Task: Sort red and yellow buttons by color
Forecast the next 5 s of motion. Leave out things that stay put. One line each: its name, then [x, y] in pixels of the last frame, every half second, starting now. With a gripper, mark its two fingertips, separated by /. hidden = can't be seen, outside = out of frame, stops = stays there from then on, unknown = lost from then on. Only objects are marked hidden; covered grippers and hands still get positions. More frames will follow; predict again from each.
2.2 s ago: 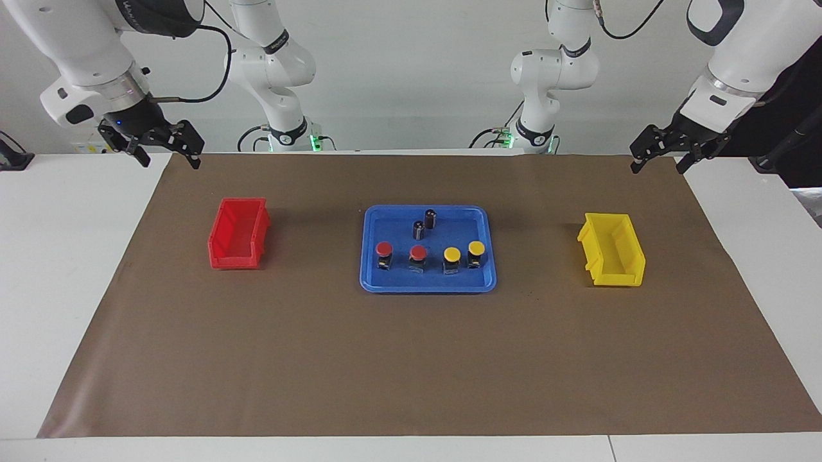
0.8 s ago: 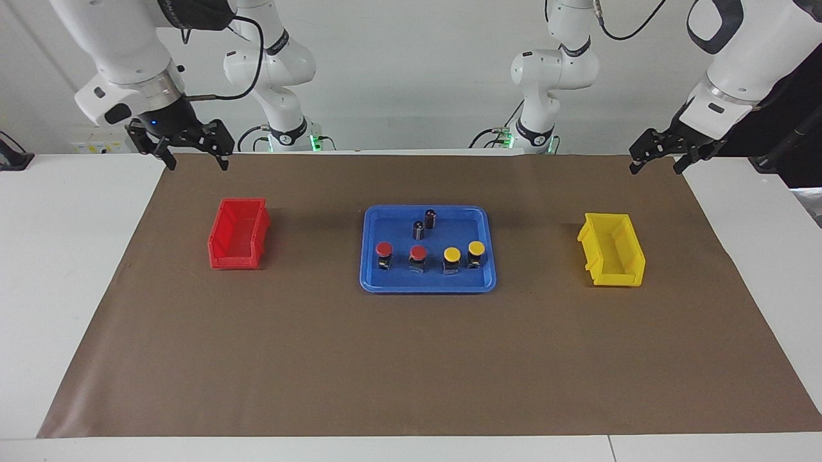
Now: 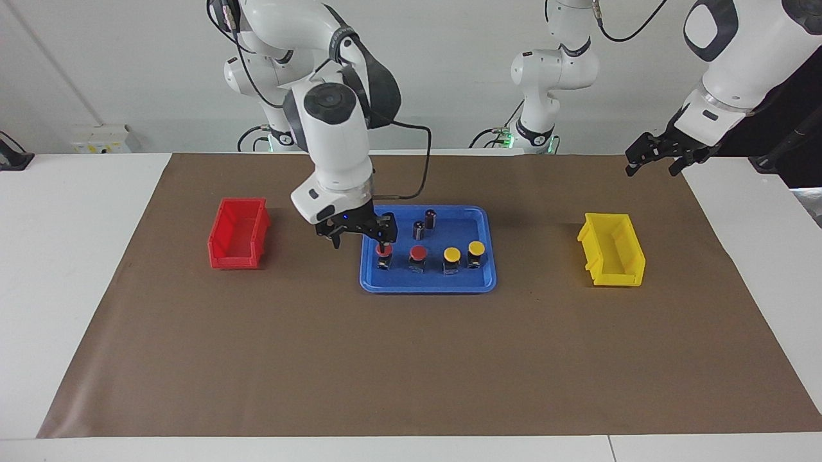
red push button: [384, 254] [384, 254] [384, 254] [383, 255] [377, 253] [294, 219] [234, 211] [235, 215] [239, 217] stops
yellow push button: [475, 254] [475, 254] [475, 254] [475, 254] [475, 254] [475, 254] [475, 254] [475, 254] [508, 235] [553, 216] [619, 220]
robot's left gripper: [632, 173]/[672, 172] [577, 190]/[616, 188] [510, 218]/[547, 213] [477, 241]/[512, 235] [463, 249]/[493, 243] [464, 251]/[487, 246] [466, 254]/[486, 250] [469, 255]/[484, 252] [475, 248]/[490, 244] [563, 208]/[580, 206] [623, 216]/[639, 214]
robot's right gripper: [340, 247]/[382, 251] [364, 258]/[400, 262] [371, 255]/[401, 258] [374, 254]/[392, 256] [372, 252]/[388, 253] [280, 211]/[298, 211] [221, 207]/[239, 206] [224, 212]/[240, 211] [232, 217]/[247, 215] stops

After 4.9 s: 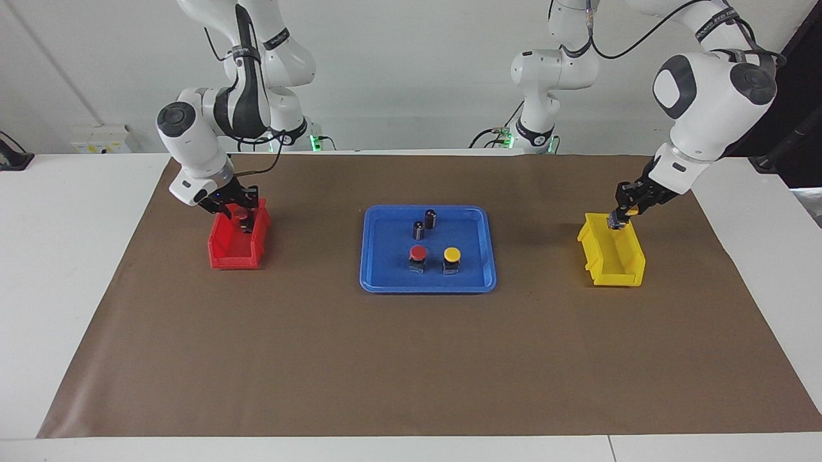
red push button: [417, 258] [417, 258] [417, 258] [417, 258] [417, 258] [417, 258] [418, 258] [412, 258] [387, 259] [247, 224] [225, 229]
yellow push button: [620, 218] [614, 231] [609, 237] stops
robot's left gripper: [622, 213]/[638, 212] [614, 228]/[629, 226] [607, 237]/[621, 235] [607, 239]/[621, 237] [607, 239]/[630, 237] [598, 234]/[628, 230] [527, 235]/[562, 229] [496, 247]/[532, 241] [483, 253]/[518, 247] [440, 253]/[474, 247] [436, 260]/[466, 253]
robot's right gripper: [231, 218]/[252, 215] [220, 214]/[244, 210] [294, 217]/[336, 214] [387, 246]/[426, 247] [398, 260]/[434, 261] [401, 260]/[432, 261] [406, 258]/[431, 259] [413, 257]/[429, 257] [371, 254]/[387, 255] [233, 217]/[250, 215] [219, 225]/[235, 223]

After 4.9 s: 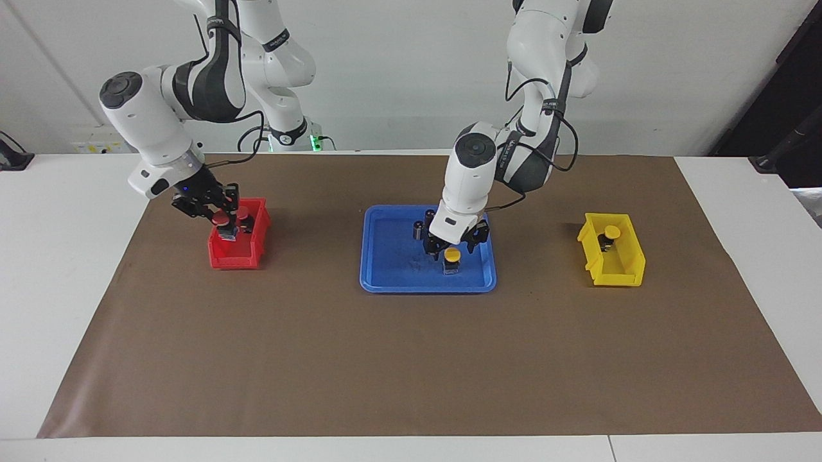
red push button: [225, 227] [229, 236] [233, 240] [238, 242] stops
yellow push button: [451, 259] [451, 259] [459, 261] [506, 267] [596, 275] [642, 267] [628, 259] [623, 262] stops
robot's left gripper: [436, 259]/[467, 252] [439, 262]/[464, 256] [447, 262]/[462, 259] [500, 268]/[515, 263] [592, 274]/[608, 270] [645, 264]/[662, 264] [626, 251]/[642, 252] [622, 258]/[638, 258] [619, 262]/[635, 262] [614, 259]/[639, 259] [626, 239]/[657, 240]
robot's right gripper: [217, 223]/[234, 221] [221, 232]/[237, 230] [227, 235]/[242, 233] [230, 240]/[245, 237] [232, 239]/[247, 236] [227, 239]/[248, 235] [222, 241]/[247, 236] [214, 237]/[242, 229] [177, 196]/[219, 188] [139, 157]/[188, 153] [148, 170]/[196, 168]

